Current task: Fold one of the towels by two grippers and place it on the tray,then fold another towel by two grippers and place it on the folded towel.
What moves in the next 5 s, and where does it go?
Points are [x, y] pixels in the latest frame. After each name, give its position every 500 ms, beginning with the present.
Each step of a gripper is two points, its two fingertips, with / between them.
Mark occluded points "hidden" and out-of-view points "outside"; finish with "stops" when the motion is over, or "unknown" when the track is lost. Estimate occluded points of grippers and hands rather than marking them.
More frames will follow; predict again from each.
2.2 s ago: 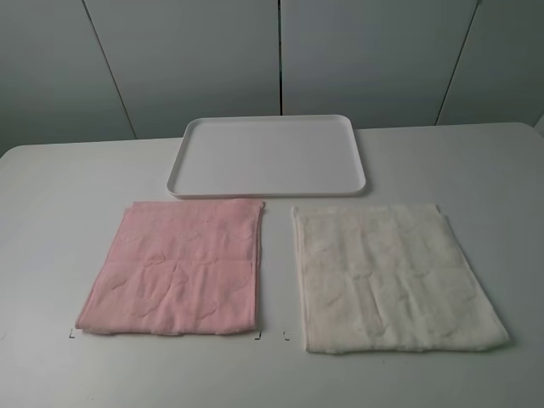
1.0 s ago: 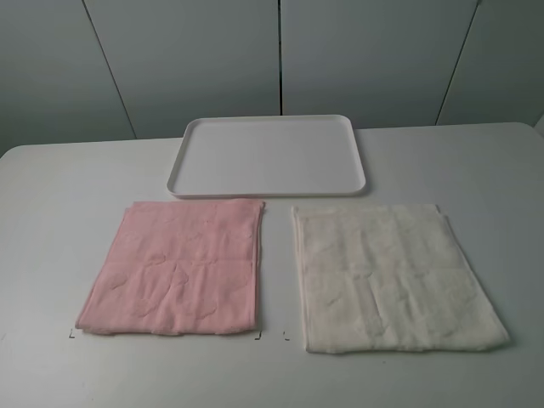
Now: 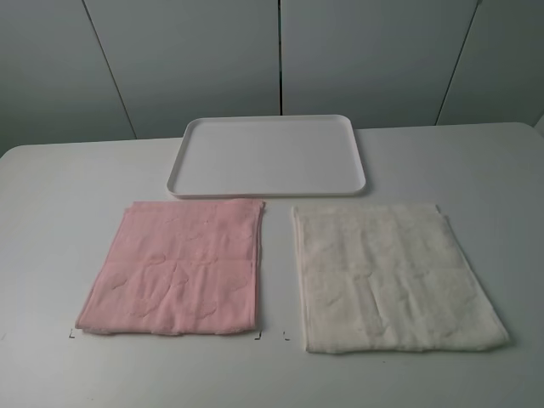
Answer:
left gripper: outside outside outside outside outside outside outside outside [232, 246]/[212, 197] [298, 306]/[284, 259] [337, 364]/[327, 319]
right gripper: outside outside outside outside outside outside outside outside [500, 281]/[531, 203] [514, 288]/[540, 209] [522, 292]/[542, 214]

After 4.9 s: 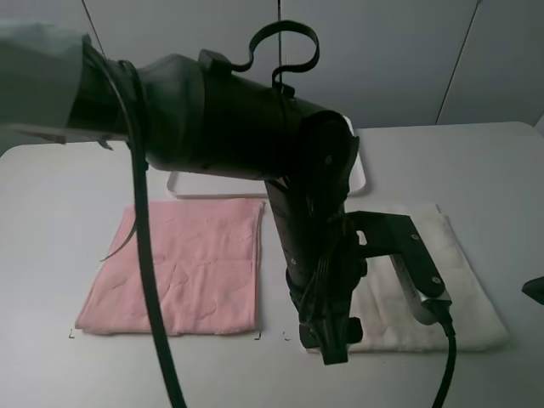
left gripper: [337, 360]/[326, 314] [337, 381]/[328, 340] [338, 383]/[328, 344] [338, 384]/[328, 347] [338, 384]/[328, 347] [338, 384]/[327, 346] [335, 382]/[326, 345] [335, 382]/[326, 345] [335, 382]/[326, 345] [332, 372]/[325, 344] [324, 347]/[322, 340]
right gripper: [522, 290]/[542, 212] [524, 305]/[542, 223] [525, 312]/[539, 228] [523, 324]/[526, 239] [520, 354]/[503, 271] [524, 395]/[524, 325] [518, 397]/[542, 367] [513, 397]/[542, 382] [501, 381]/[541, 382] [491, 357]/[520, 354] [482, 336]/[480, 323]

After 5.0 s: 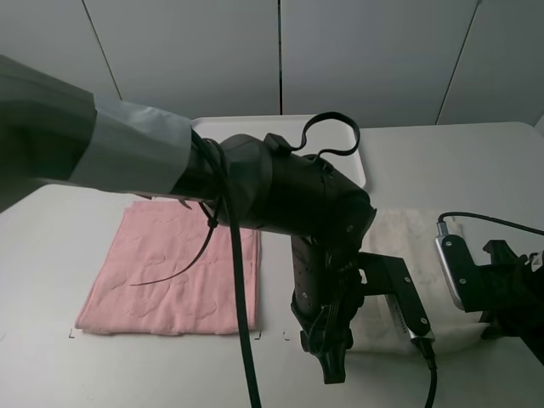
cream towel: [394, 281] [394, 281] [396, 274] [399, 258] [397, 241] [392, 230] stops
left gripper: [324, 347]/[322, 340] [322, 339]/[322, 336] [334, 326]/[334, 322] [349, 287]/[348, 284] [342, 241]/[340, 238] [329, 215]/[327, 213] [327, 212]/[310, 205] [327, 213]/[291, 201] [328, 220]/[281, 205] [324, 235]/[278, 222] [322, 238]/[277, 224]
right gripper: [482, 336]/[480, 323] [480, 335]/[480, 324] [481, 324]/[482, 315] [484, 282]/[486, 275] [477, 230]/[479, 226] [449, 215]/[452, 209] [443, 211]/[466, 204] [441, 210]/[489, 202] [440, 215]/[502, 206] [437, 231]/[496, 223] [435, 242]/[483, 235]

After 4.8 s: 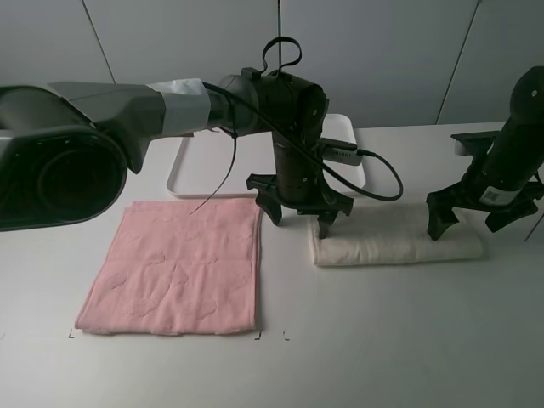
cream towel: [393, 233] [394, 233] [393, 232] [388, 231] [381, 229] [362, 228] [352, 227] [346, 225] [342, 222] stops
left gripper: [322, 238]/[277, 224] [323, 238]/[278, 224] [326, 238]/[280, 224] [326, 238]/[280, 224] [325, 238]/[280, 224] [322, 238]/[278, 224] [317, 216]/[274, 205] [313, 194]/[269, 185] [305, 186]/[262, 175] [293, 181]/[251, 170] [289, 180]/[249, 168]
right gripper: [434, 240]/[491, 231] [439, 242]/[467, 238] [440, 236]/[445, 234] [432, 227]/[437, 225] [418, 219]/[423, 217] [374, 213]/[379, 216] [360, 214]/[364, 218] [342, 209]/[354, 219] [323, 199]/[346, 217] [354, 190]/[377, 211] [362, 207]/[385, 223]

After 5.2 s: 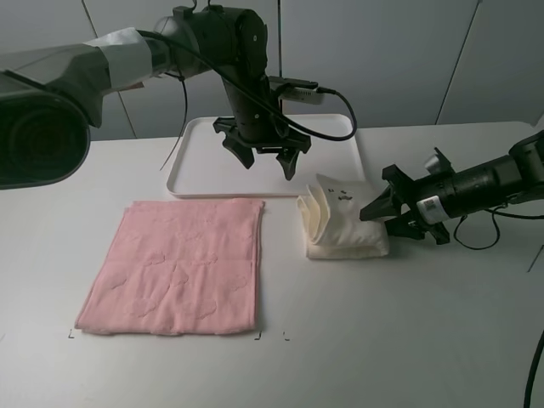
cream towel: [343, 219] [337, 220] [307, 187] [266, 133] [241, 110] [258, 148] [269, 153] [269, 153] [269, 153] hidden [269, 153]
left gripper: [289, 180]/[249, 168] [302, 184]/[263, 174] [253, 204]/[237, 178] [226, 216]/[223, 180] [226, 216]/[223, 180] [222, 215]/[220, 180] [214, 212]/[212, 180] [166, 247]/[166, 215] [98, 270]/[107, 242] [18, 323]/[71, 314] [7, 361]/[61, 347]
right gripper: [360, 217]/[382, 229] [358, 216]/[363, 221] [325, 172]/[329, 177] [282, 114]/[286, 119] [256, 94]/[259, 98] [274, 125]/[290, 128] [295, 113]/[338, 111] [323, 102]/[363, 82] [297, 208]/[314, 184] [253, 281]/[262, 255] [229, 322]/[237, 294]

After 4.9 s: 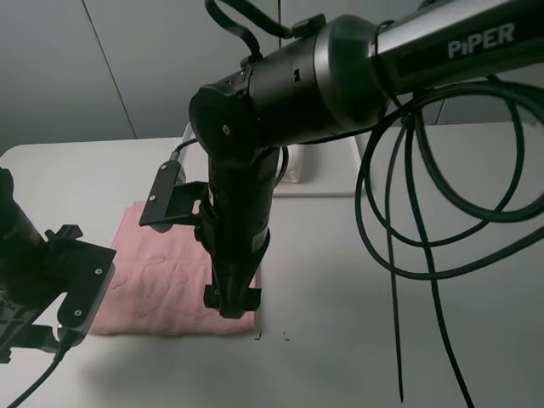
pink towel: [179, 269] [179, 269] [179, 269] [179, 269] [180, 270] [180, 271] [181, 271] [187, 263] [194, 251] [199, 246] [203, 242]
left gripper: [4, 360]/[58, 345] [16, 365]/[70, 352] [21, 368]/[75, 355] [21, 368]/[75, 355] [21, 368]/[75, 355] [67, 330]/[85, 327] [87, 306]/[90, 307] [93, 283]/[96, 285] [114, 254]/[112, 256] [136, 231]/[127, 227] [156, 211]/[140, 202]
right gripper: [230, 316]/[238, 289] [226, 341]/[232, 311] [227, 362]/[232, 330] [238, 372]/[241, 338] [238, 331]/[240, 326] [236, 327]/[237, 322] [237, 314]/[238, 310] [238, 287]/[240, 283] [234, 260]/[241, 258] [229, 240]/[245, 241] [224, 223]/[248, 226]

